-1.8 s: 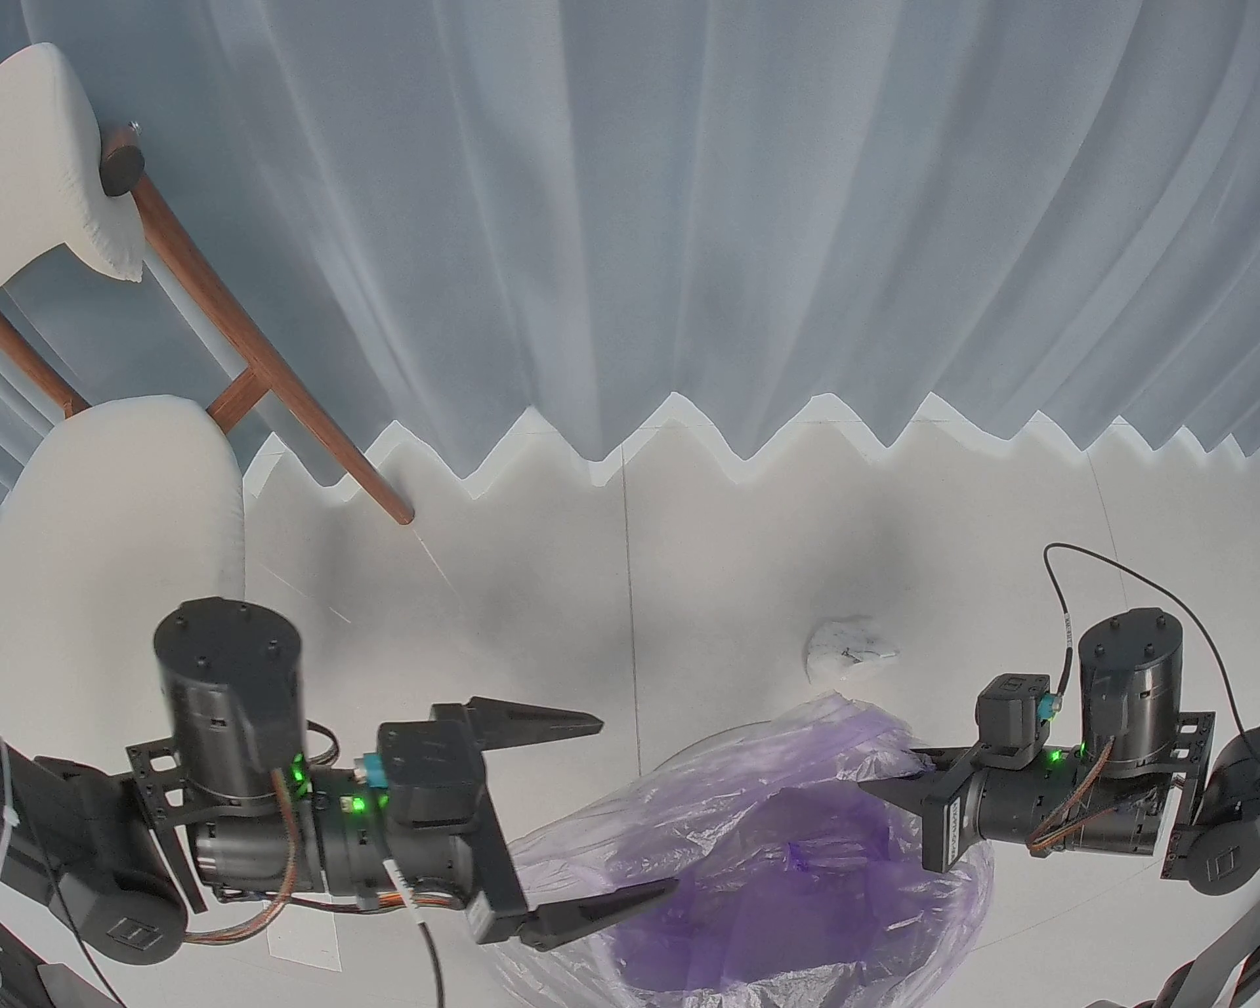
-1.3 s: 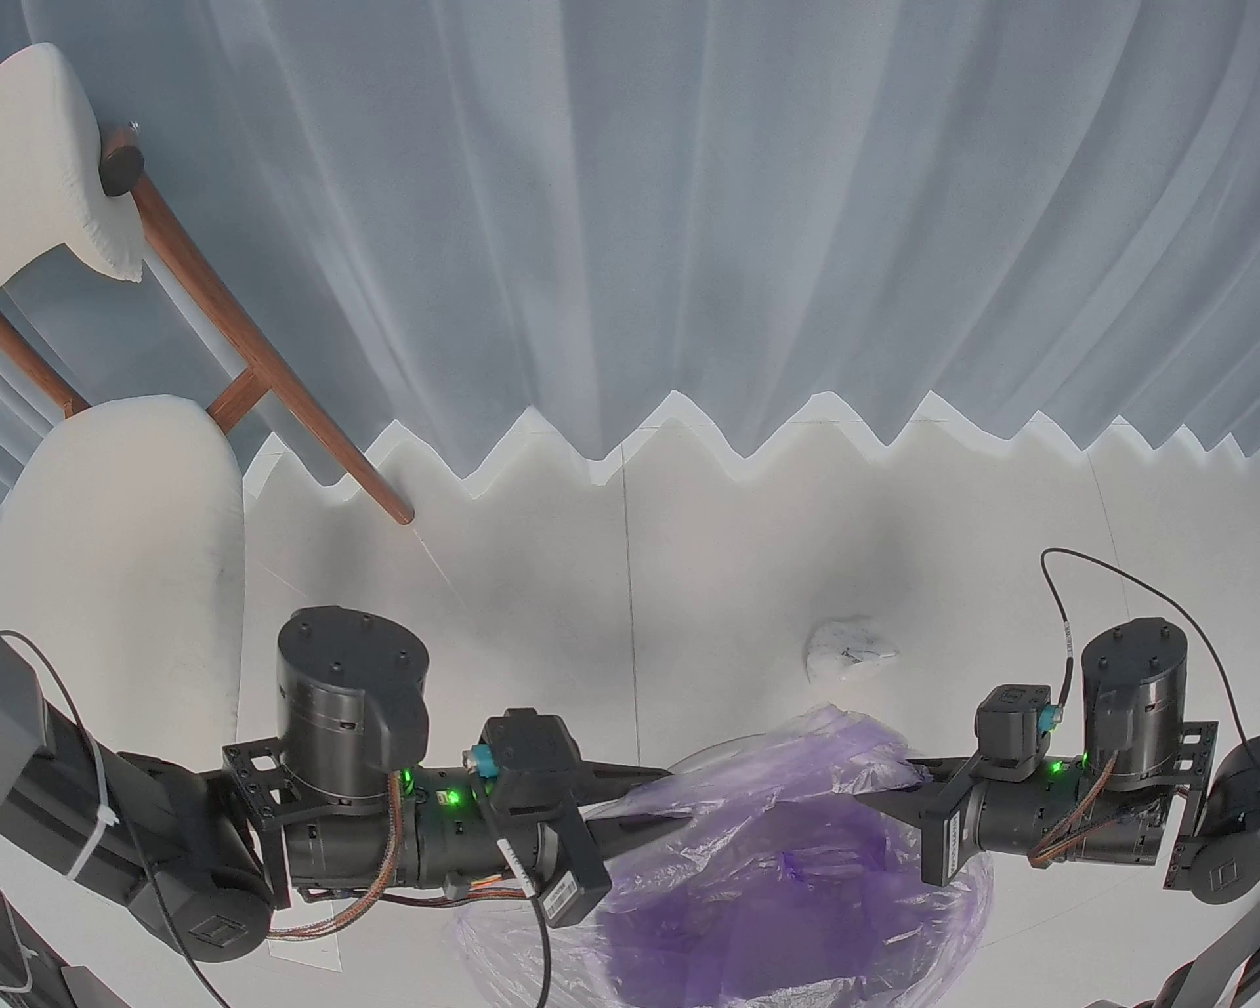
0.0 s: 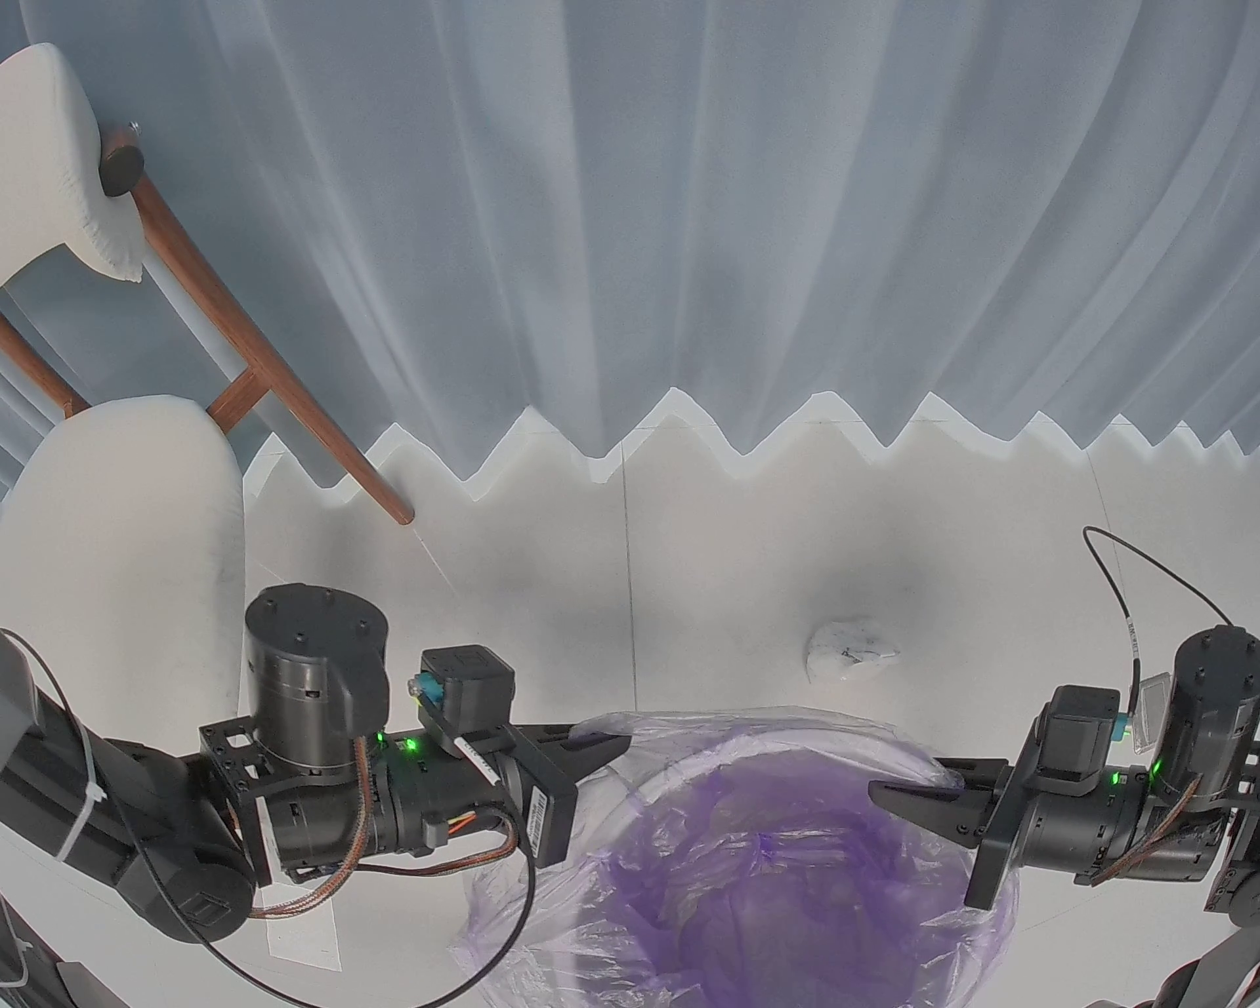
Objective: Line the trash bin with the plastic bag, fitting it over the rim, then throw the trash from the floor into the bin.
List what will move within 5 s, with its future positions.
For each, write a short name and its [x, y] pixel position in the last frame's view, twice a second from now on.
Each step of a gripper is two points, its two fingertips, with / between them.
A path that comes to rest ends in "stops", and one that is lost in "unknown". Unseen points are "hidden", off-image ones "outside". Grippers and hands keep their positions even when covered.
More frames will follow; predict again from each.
white trash bin: [774, 910] [785, 863] [797, 817] [794, 783] [786, 752] [784, 730] [784, 705] [795, 688] [817, 687] [830, 717] [764, 713]
purple plastic bag: [754, 896] [766, 856] [777, 815] [775, 784] [770, 756] [765, 737] [766, 709] [780, 688] [803, 686] [821, 710] [757, 710]
robot's left gripper: [621, 734]/[626, 738] [529, 660]/[617, 711] [443, 584]/[559, 625] [509, 742]/[627, 800] [507, 753]/[622, 798] [548, 719]/[571, 723] [547, 697]/[552, 698] [502, 708]/[584, 715] [382, 697]/[470, 706] [214, 599]/[246, 555] [173, 594]/[189, 541]
robot's right gripper: [877, 792]/[887, 778] [899, 717]/[909, 709] [920, 700]/[930, 695] [915, 666]/[926, 664] [902, 642]/[912, 640] [903, 639]/[913, 637] [914, 614]/[923, 616] [920, 604]/[928, 607] [959, 606]/[968, 608] [955, 630]/[965, 630] [860, 631]/[870, 630]

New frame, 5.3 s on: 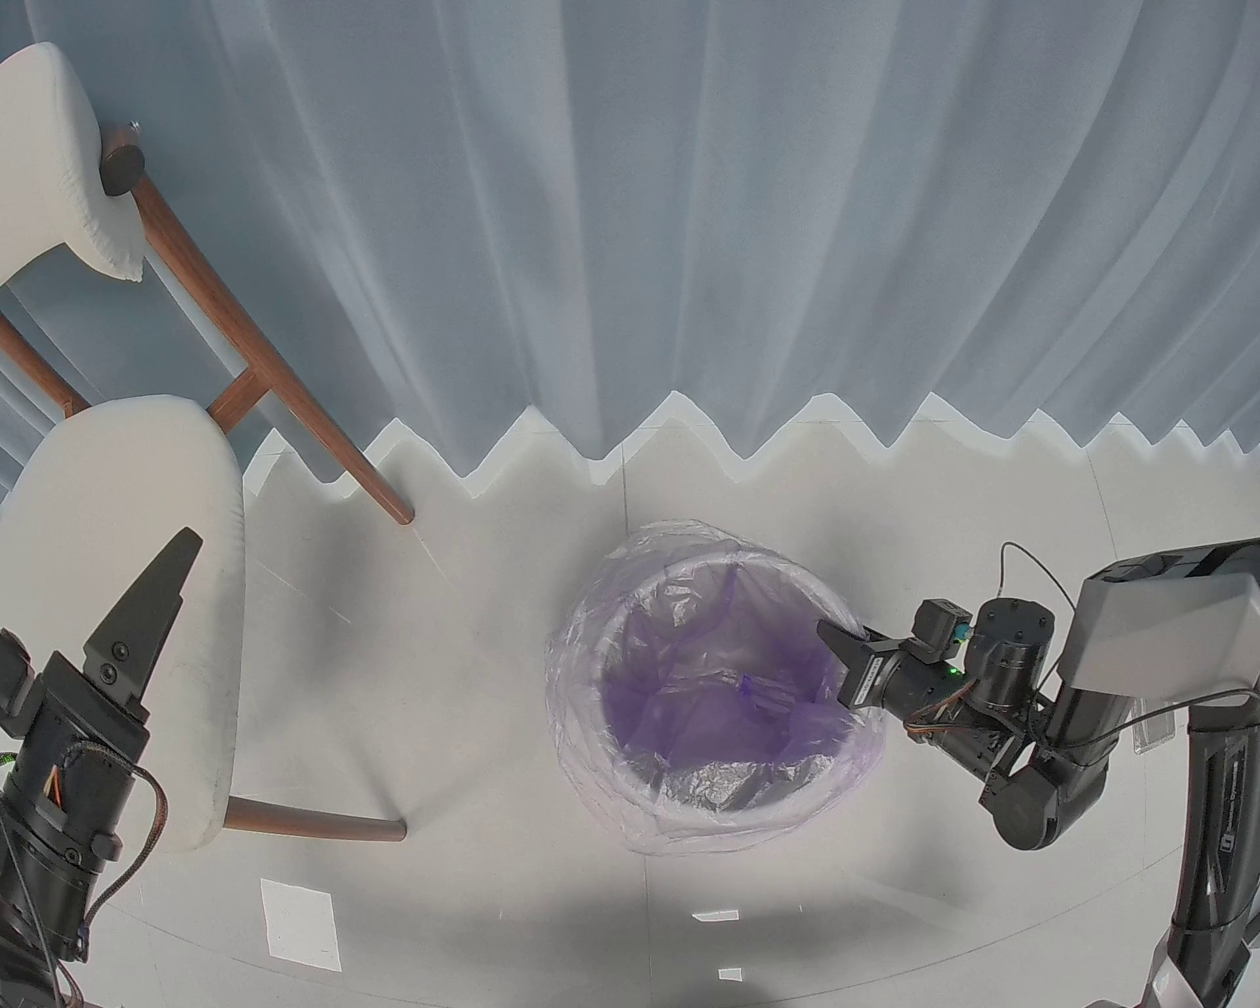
white trash bin: [721, 689] [695, 693] [712, 693] [720, 693] [722, 693] [705, 671] [689, 654] [695, 663] [701, 673] [719, 690] [730, 699]
purple plastic bag: [715, 687] [693, 691] [708, 694] [720, 695] [729, 695] [716, 674] [701, 657] [705, 666] [709, 676] [725, 692] [734, 701]
robot's left gripper: [174, 597]/[191, 544] [177, 597]/[202, 548] [170, 595]/[195, 544] [174, 596]/[202, 549] [203, 602]/[253, 580] [205, 607]/[255, 582] [212, 627]/[267, 603] [197, 614]/[254, 590] [202, 614]/[258, 596] stops
robot's right gripper: [823, 628]/[833, 627] [789, 633]/[804, 632] [760, 644]/[831, 638] [837, 644]/[908, 637] [853, 612]/[908, 640] [958, 615]/[1020, 626] [952, 658]/[1016, 662] [854, 664]/[921, 647] [798, 665]/[860, 629] [821, 654]/[879, 618] [848, 667]/[902, 637]

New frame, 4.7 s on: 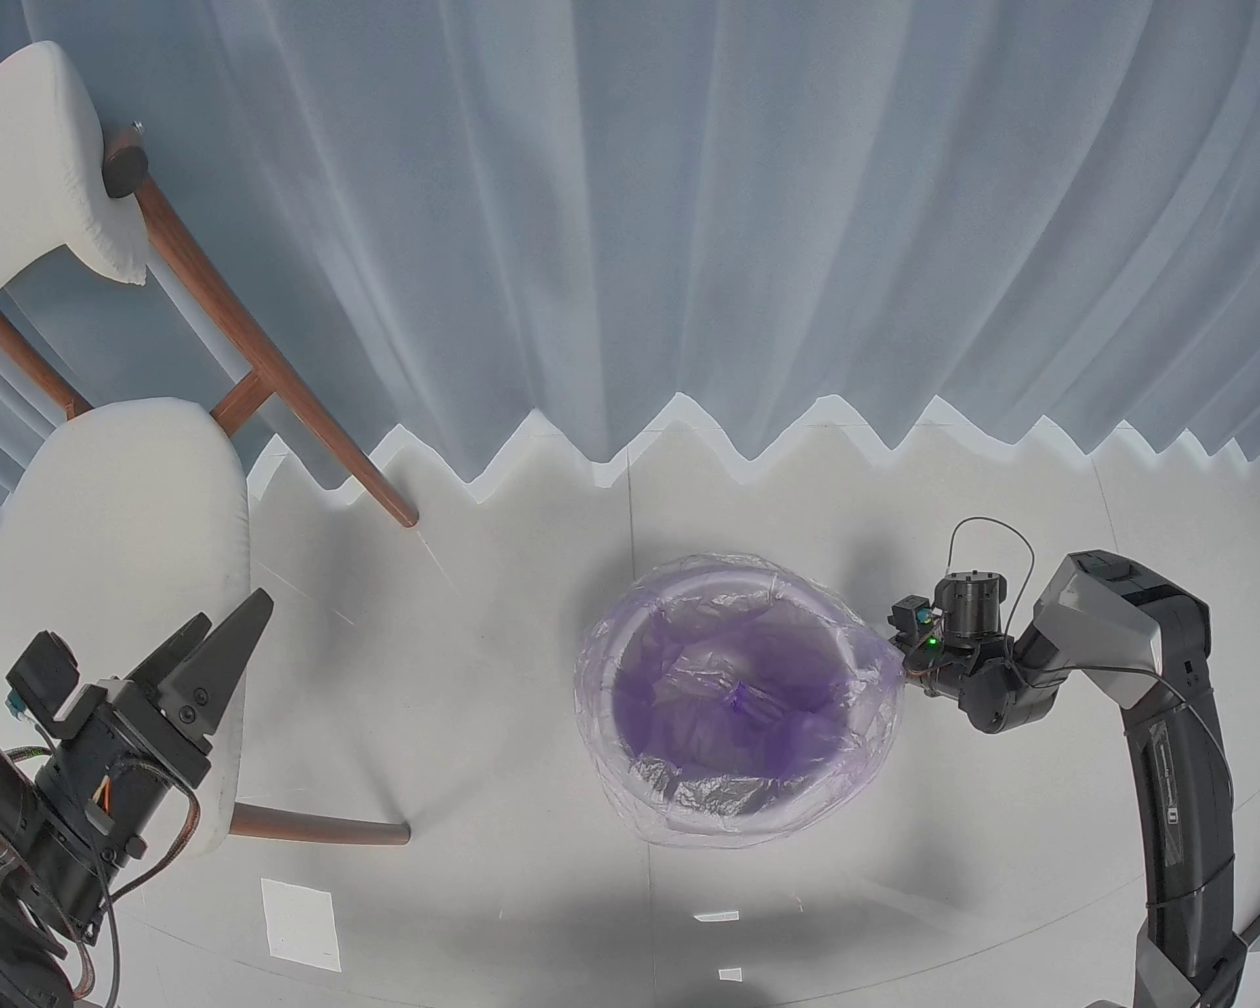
white trash bin: [730, 699] [730, 699] [730, 699] [730, 699] [730, 699] [730, 691] [728, 669] [727, 654] stops
purple plastic bag: [734, 701] [734, 701] [734, 701] [734, 701] [734, 701] [734, 693] [732, 673] [730, 656] stops
crumpled white tissue: hidden hidden [906, 652] [1043, 608] [1121, 571] [1138, 596] [1099, 644] [934, 607] [790, 604] [763, 610] [737, 616]
robot's left gripper: [204, 620]/[262, 603] [206, 621]/[265, 605] [210, 633]/[272, 618] [206, 631]/[270, 618] [170, 613]/[232, 598] [146, 598]/[198, 585] [139, 596]/[184, 581] [109, 626]/[163, 626] [78, 796]/[146, 819] [55, 831]/[158, 889] [40, 835]/[133, 872]
robot's right gripper: [833, 659]/[891, 624] [868, 654]/[884, 644] [919, 658]/[923, 657] [1068, 614]/[1072, 614] [1151, 572]/[1155, 572] [1189, 619]/[1192, 619] [1130, 651]/[1134, 649] [936, 589]/[941, 586] [818, 605]/[823, 602] [765, 611]/[770, 608] [749, 615]/[754, 613]

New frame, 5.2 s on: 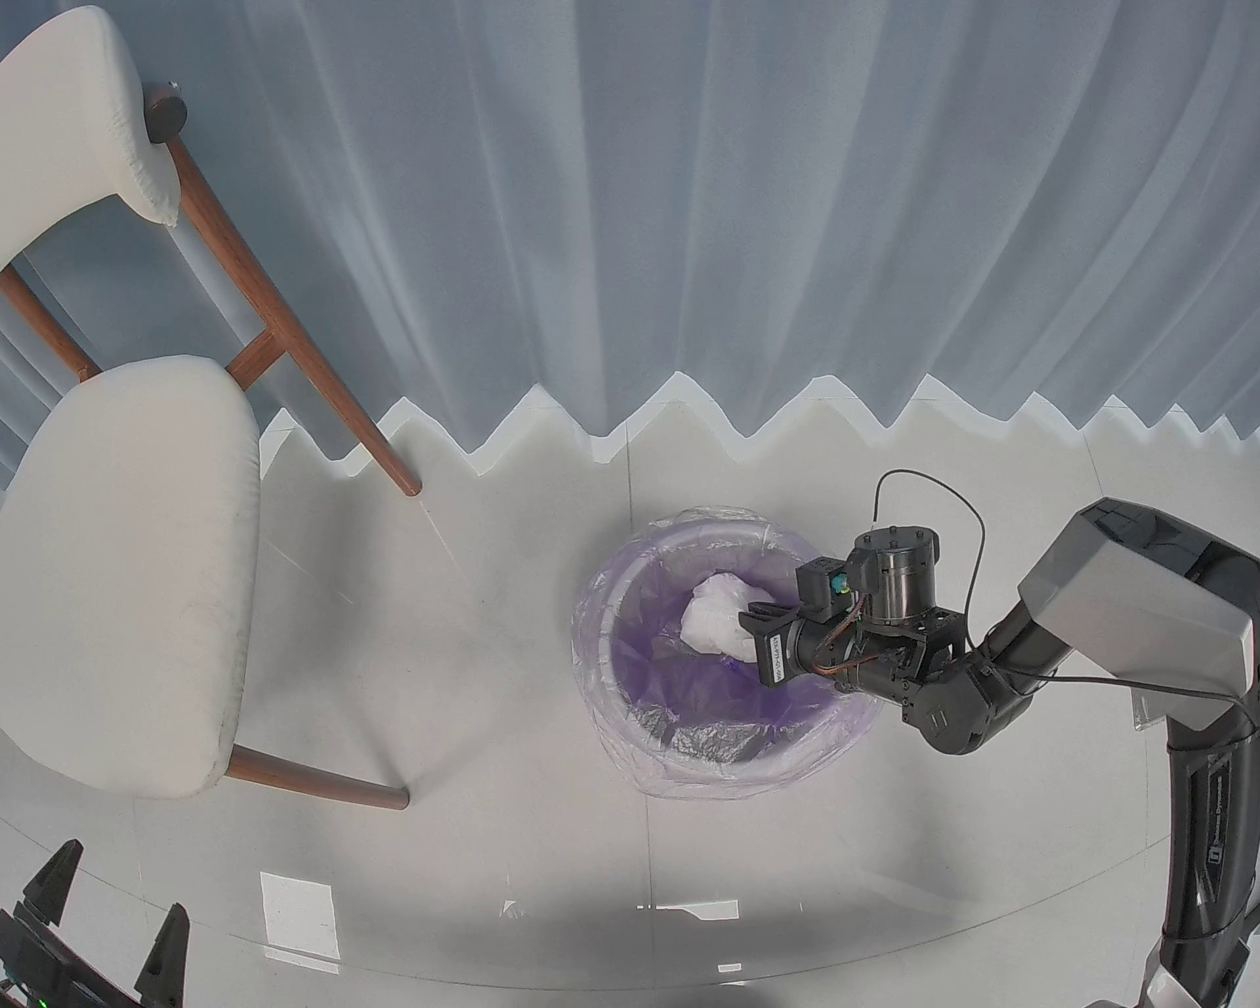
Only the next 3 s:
crumpled white tissue: [727, 618] [714, 628] [702, 638] [689, 648] stops
robot's left gripper: [80, 845]/[180, 909] [31, 834]/[120, 863] [59, 837]/[153, 886] [43, 837]/[130, 870] [52, 838]/[139, 877] [57, 845]/[145, 889] [61, 847]/[150, 895]
robot's right gripper: [744, 619]/[755, 614] [713, 615]/[795, 582] [938, 523]/[1021, 509] [1141, 555]/[1207, 547] [1187, 609]/[1251, 592] [1169, 753]/[1237, 719] [1178, 846]/[1248, 800]

